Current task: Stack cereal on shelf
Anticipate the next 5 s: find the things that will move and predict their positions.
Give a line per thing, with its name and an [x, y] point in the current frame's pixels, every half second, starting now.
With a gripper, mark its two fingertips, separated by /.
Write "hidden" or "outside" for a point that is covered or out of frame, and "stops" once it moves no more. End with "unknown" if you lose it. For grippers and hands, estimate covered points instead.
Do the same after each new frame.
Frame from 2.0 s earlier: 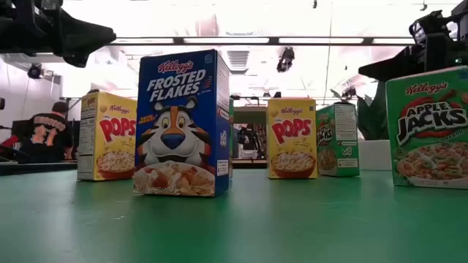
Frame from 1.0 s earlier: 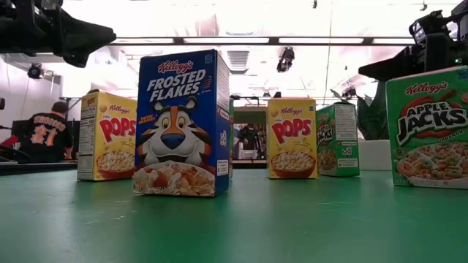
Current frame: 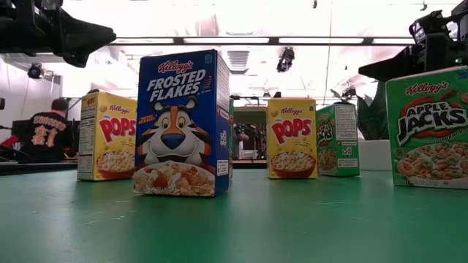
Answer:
robot's left gripper: [115, 37]/[112, 33] [115, 37]/[112, 33] [115, 37]/[112, 33] [115, 37]/[112, 33] [115, 37]/[112, 33] [115, 33]/[112, 29] outside outside outside outside [187, 37]/[188, 31]
robot's right gripper: [360, 78]/[360, 78] [360, 78]/[360, 78] [360, 78]/[360, 78] [360, 78]/[360, 78] [360, 78]/[360, 78] [359, 44]/[359, 44] [360, 32]/[360, 32] [347, 16]/[347, 16] outside outside outside

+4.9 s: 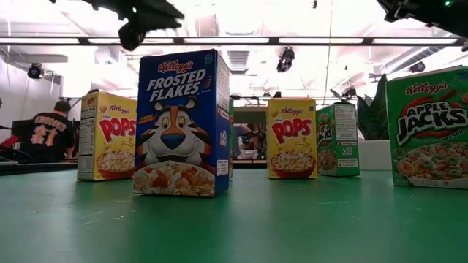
green Apple Jacks cereal box: [209, 138] [209, 138] [209, 138] [209, 138] [208, 138] [208, 138] hidden [200, 41] [195, 30] hidden hidden
robot's left gripper: [183, 27]/[184, 20] [191, 56]/[193, 50] [198, 66]/[204, 58] [201, 91]/[210, 88] [201, 109]/[210, 111] [202, 109]/[208, 110] [196, 83]/[198, 84] [196, 38]/[197, 37] [188, 4]/[189, 0] [186, 27]/[189, 27] [173, 60]/[176, 60]

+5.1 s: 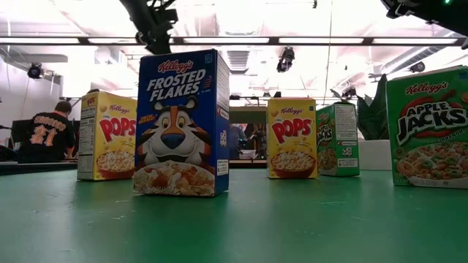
robot's left gripper: [170, 63]/[173, 63] [165, 76]/[167, 75] [160, 75]/[163, 75] [171, 53]/[176, 50] [170, 68]/[170, 68] [168, 69]/[168, 69] [169, 65]/[169, 65] [183, 51]/[183, 51] [158, 88]/[158, 88] [157, 93]/[157, 93] [157, 95]/[157, 95]

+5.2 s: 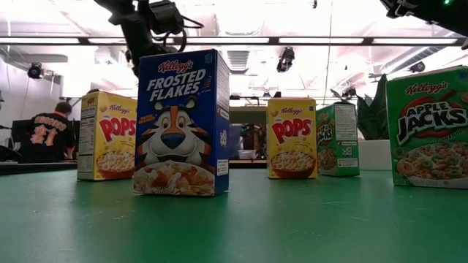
robot's left gripper: [157, 96]/[157, 96] [160, 94]/[160, 94] [163, 97]/[163, 97] [165, 98]/[165, 98] [167, 96]/[167, 96] [166, 97]/[166, 97] [165, 97]/[165, 97] [165, 79]/[165, 79] [193, 23]/[193, 23] outside [148, 7]/[148, 7]
robot's right gripper: outside outside outside outside outside outside outside outside outside outside [332, 13]/[332, 13]

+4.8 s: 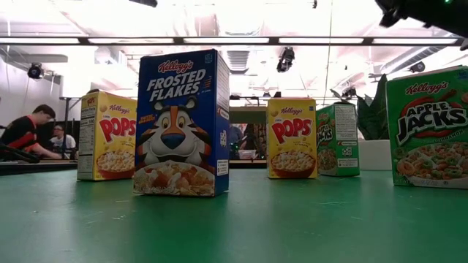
yellow Corn Pops cereal box: [292, 138] [292, 138] [292, 138] [292, 138] [292, 138] [292, 138] [292, 138] [291, 136] [281, 117] [243, 52] [228, 46]
robot's left gripper: [154, 4]/[154, 4] [138, 4]/[138, 4] [131, 9]/[131, 9] [131, 9]/[131, 9] [132, 8]/[132, 8] [132, 8]/[132, 8] [132, 8]/[132, 8] [132, 7]/[132, 7] [132, 6]/[132, 6] [132, 5]/[132, 5] [132, 1]/[132, 1]
robot's right gripper: outside [305, 31]/[305, 31] [294, 53]/[294, 53] [293, 61]/[293, 61] [296, 90]/[292, 96] [304, 100]/[297, 107] [305, 103]/[300, 108] [303, 103]/[300, 107] [298, 89]/[296, 93] [258, 22]/[258, 29] [238, 24]/[240, 29]

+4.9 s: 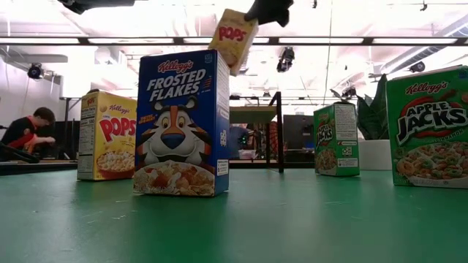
yellow Corn Pops cereal box: [232, 42] [211, 64] hidden hidden [220, 86] hidden hidden hidden hidden hidden hidden
robot's right gripper: [244, 21]/[246, 26] [222, 46]/[224, 48] [222, 68]/[224, 70] [220, 66]/[223, 69] [229, 26]/[232, 32] [247, 78]/[247, 79] [228, 79]/[228, 79] [234, 89]/[234, 89] [218, 84]/[218, 84] [216, 92]/[216, 92] [202, 85]/[202, 85]

